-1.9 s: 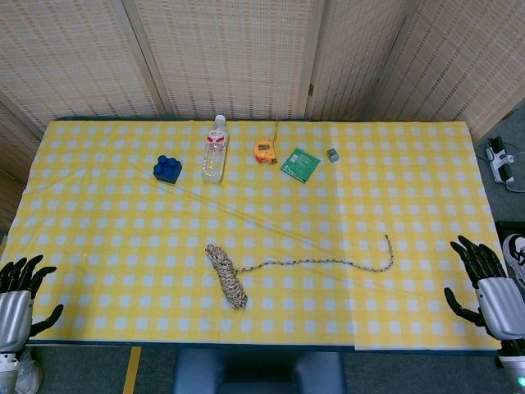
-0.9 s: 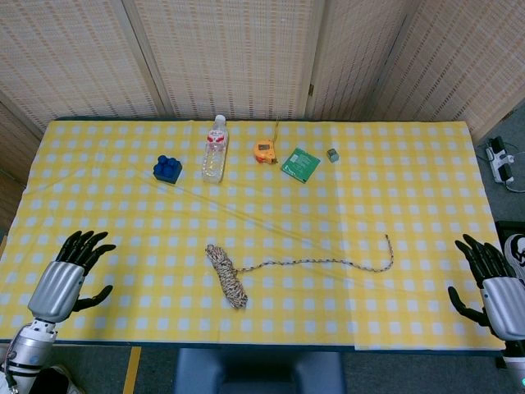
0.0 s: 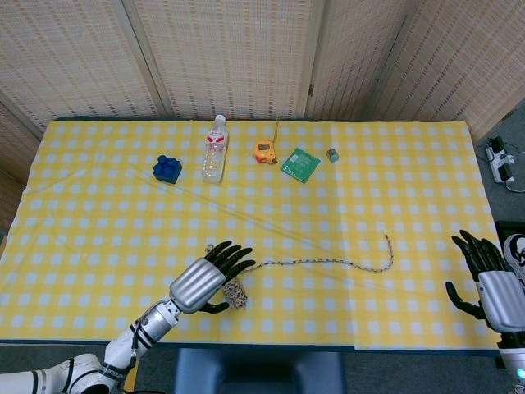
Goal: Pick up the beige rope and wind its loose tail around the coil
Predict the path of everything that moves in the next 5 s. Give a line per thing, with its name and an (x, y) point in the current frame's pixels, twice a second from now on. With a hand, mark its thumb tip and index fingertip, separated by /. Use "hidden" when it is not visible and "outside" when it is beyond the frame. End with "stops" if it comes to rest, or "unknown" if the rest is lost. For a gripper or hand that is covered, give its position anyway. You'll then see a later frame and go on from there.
beige coiled rope: (240, 273) (240, 273) (240, 273) (230, 262) stops
left robot hand: (228, 305)/(255, 263) (255, 300)/(279, 259) (249, 295)/(270, 253) (209, 280)/(226, 237) (194, 275)/(205, 238) (202, 279)/(207, 258) (206, 272)/(209, 256) (210, 268)/(212, 254) (214, 269)/(216, 256) stops
right robot hand: (448, 282)/(453, 236) (449, 282)/(454, 237) (449, 282)/(454, 237) (447, 282)/(452, 237) (446, 283)/(451, 237) (447, 283)/(451, 237) (444, 283)/(449, 238) (428, 280)/(427, 245) (389, 271)/(382, 257) (364, 268)/(359, 260) (360, 273)/(357, 266)

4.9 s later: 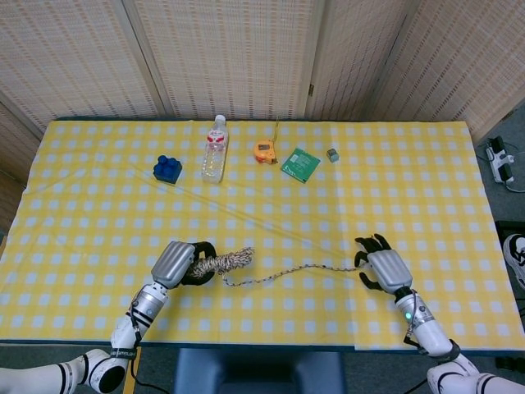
beige coiled rope: (232, 263) (230, 262) (228, 261) (230, 258) (250, 263) (269, 267) (269, 253) (254, 231) (234, 208) (225, 194) (247, 220)
left robot hand: (212, 273)/(214, 259) (212, 271)/(212, 258) (209, 270)/(211, 257) (214, 268)/(215, 253) (236, 274)/(238, 258) (258, 280)/(261, 263) (262, 267)/(262, 251) (249, 243)/(246, 229) (230, 219)/(224, 205) (222, 205)/(214, 190) (242, 234)/(239, 215)
right robot hand: (361, 273)/(357, 266) (358, 271)/(357, 267) (357, 270)/(356, 266) (352, 264)/(352, 260) (325, 237)/(324, 232) (287, 219)/(287, 214) (281, 216)/(281, 211) (284, 232)/(283, 227) (291, 252)/(291, 248) (304, 250)/(304, 245) (297, 235)/(293, 227)

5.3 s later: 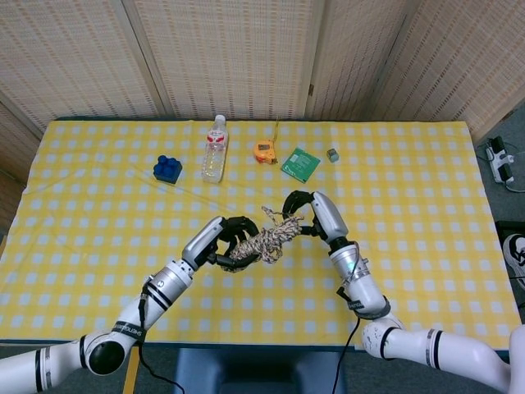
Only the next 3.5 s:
beige coiled rope: (263, 241) (269, 257) (258, 248) (247, 231) (236, 214) (234, 213) (227, 213) (220, 213)
left robot hand: (257, 256)/(258, 236) (259, 268)/(262, 250) (245, 259)/(248, 242) (241, 242)/(239, 226) (232, 225)/(226, 209) (228, 221)/(225, 206) (222, 222)/(219, 207) (215, 222)/(212, 206)
right robot hand: (292, 227)/(285, 216) (282, 221)/(282, 216) (276, 230)/(276, 225) (268, 245)/(269, 240) (273, 253)/(273, 248) (276, 254)/(275, 231) (310, 255)/(308, 206) (355, 251)/(356, 204)

